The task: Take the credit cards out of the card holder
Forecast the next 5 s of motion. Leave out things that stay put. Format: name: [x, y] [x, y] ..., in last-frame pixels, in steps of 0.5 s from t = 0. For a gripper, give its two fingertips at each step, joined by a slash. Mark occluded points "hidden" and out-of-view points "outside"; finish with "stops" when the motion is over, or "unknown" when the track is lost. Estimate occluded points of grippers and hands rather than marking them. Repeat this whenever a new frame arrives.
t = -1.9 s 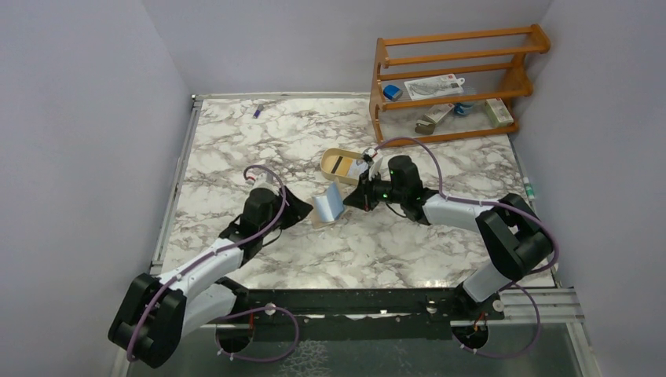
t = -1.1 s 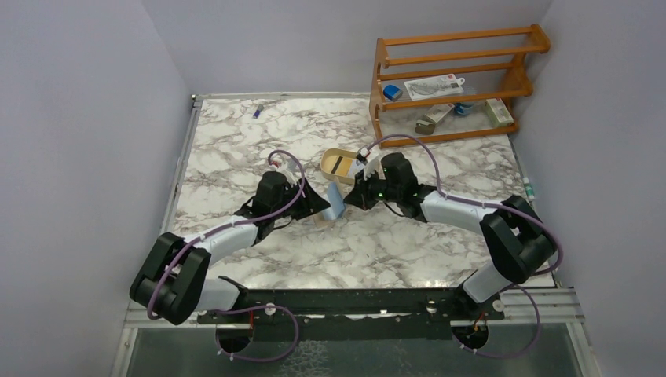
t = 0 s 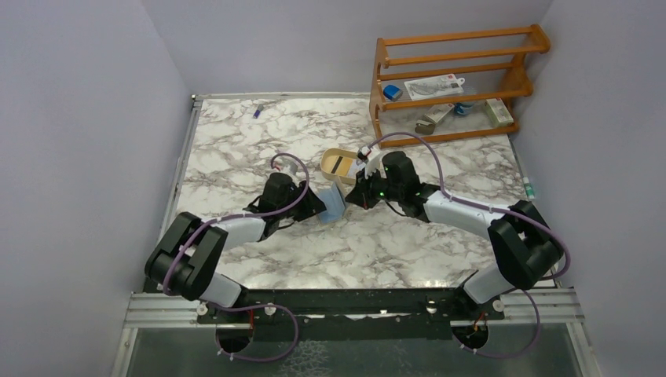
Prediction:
tan card holder with clear sleeves: [331, 206] [331, 206] [331, 207] [334, 208] [341, 213] stops
left gripper: [327, 206]/[325, 210] [324, 194]/[322, 197] [323, 199]/[321, 202] [322, 203]/[320, 206] [318, 210]/[316, 214] [316, 214]/[314, 217] [319, 210]/[317, 214] stops
right gripper: [346, 198]/[347, 201] [344, 200]/[346, 203] [342, 202]/[343, 205] [347, 206]/[349, 210] [362, 220]/[364, 223] [347, 199]/[350, 203] [336, 208]/[339, 211] [332, 211]/[335, 214] [328, 211]/[335, 213] [328, 210]/[340, 214] [329, 208]/[343, 215]

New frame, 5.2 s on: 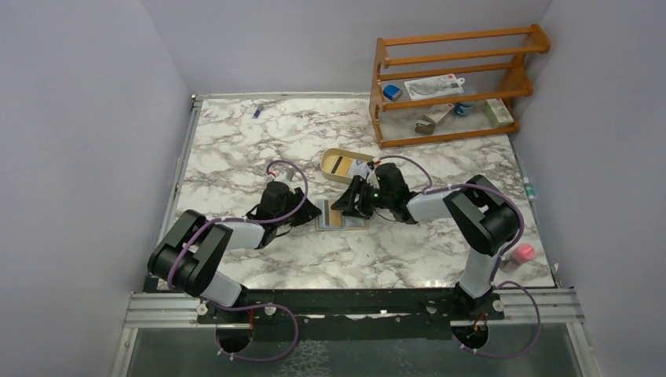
tan card holder with clear sleeves: [342, 215] [342, 215] [342, 215] [340, 216] [339, 222] [337, 225] [338, 228] [339, 230] [346, 233] [356, 235] [348, 232]
left gripper: [322, 211]/[319, 215] [322, 211]/[319, 215] [322, 211]/[319, 215] [322, 211]/[319, 215] [321, 211]/[319, 215] [321, 211]/[319, 215] [322, 212]/[319, 215] [323, 214]/[321, 217] [330, 216]/[327, 219] [338, 213]/[336, 217] [327, 217]/[325, 221]

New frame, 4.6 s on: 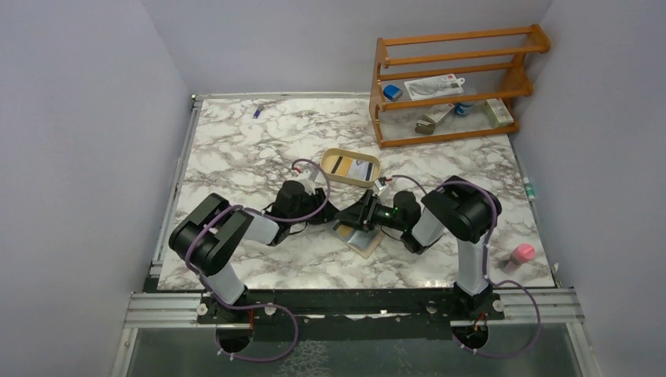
tan card holder with clear sleeves: [358, 235] [346, 231] [333, 226] stops
left gripper: [340, 212]/[338, 217] [324, 218]/[322, 222] [307, 223]/[305, 228] [308, 216]/[306, 222] [310, 219]/[308, 224] [311, 221]/[309, 227] [313, 223]/[311, 228] stops
right gripper: [334, 216]/[340, 223] [337, 208]/[342, 214] [340, 200]/[344, 205] [341, 200]/[345, 204] [344, 203]/[348, 208] [347, 207]/[350, 211] [343, 211]/[347, 215] [330, 215]/[334, 218] [324, 222]/[333, 226] stops

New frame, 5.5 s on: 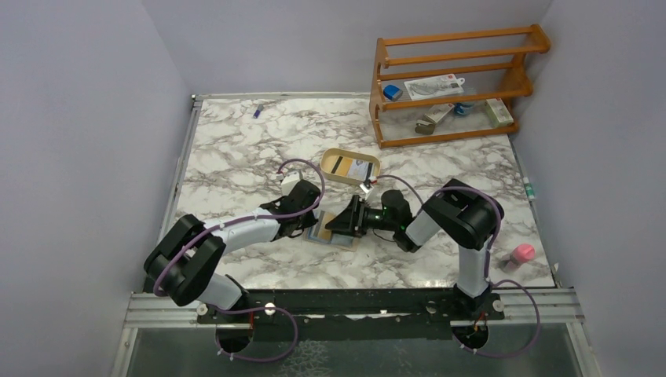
tan card holder with clear sleeves: [334, 230] [333, 231] [333, 231] [333, 231] [331, 231] [327, 234] [322, 245] stops
left gripper: [317, 220]/[314, 225] [317, 220]/[314, 225] [317, 220]/[314, 225] [317, 220]/[314, 225] [317, 221]/[314, 226] [315, 221]/[312, 226] [315, 222]/[311, 227] [316, 223]/[312, 228] [309, 226]/[304, 233] [302, 229]/[297, 238] [298, 231]/[291, 241]
right gripper: [325, 225]/[332, 231] [325, 222]/[332, 229] [324, 220]/[333, 228] [323, 219]/[333, 228] [322, 218]/[332, 228] [318, 217]/[328, 226] [308, 219]/[316, 228] [317, 220]/[324, 228] [314, 223]/[323, 233] [312, 226]/[323, 238] [311, 232]/[323, 245]

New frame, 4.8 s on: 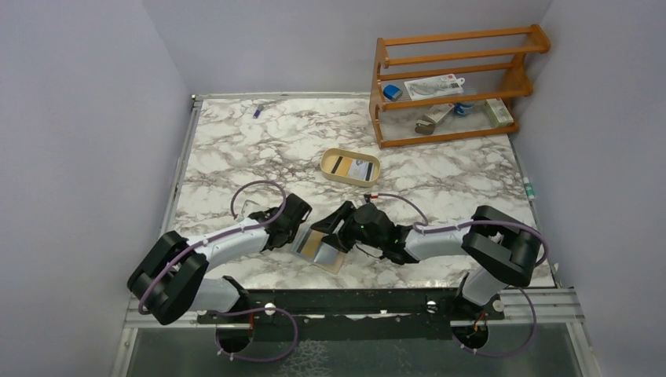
left gripper: [299, 231]/[292, 241] [296, 230]/[289, 240] [286, 214]/[281, 229] [289, 203]/[300, 230] [298, 219]/[303, 234] [301, 238]/[298, 241] [300, 236]/[297, 239] [302, 233]/[299, 237] [305, 239]/[302, 243] [300, 237]/[297, 242] [298, 230]/[295, 245]
right gripper: [310, 227]/[323, 241] [312, 238]/[324, 251] [318, 245]/[331, 255] [328, 228]/[338, 240] [333, 221]/[341, 233] [333, 221]/[341, 233] [332, 216]/[342, 226] [321, 223]/[329, 229] [318, 237]/[325, 240] [317, 245]/[327, 248] [316, 250]/[328, 253]

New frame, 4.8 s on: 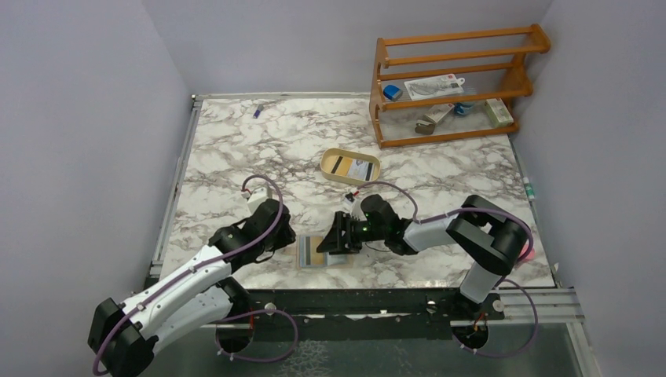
right gripper: [316, 250]/[328, 253] [316, 250]/[328, 253] [316, 251]/[328, 254] [316, 252]/[326, 256] [313, 249]/[322, 254] [309, 243]/[319, 249] [307, 237]/[316, 245] [307, 237]/[316, 245] [306, 237]/[316, 244] [304, 233]/[314, 238] [304, 231]/[312, 234]

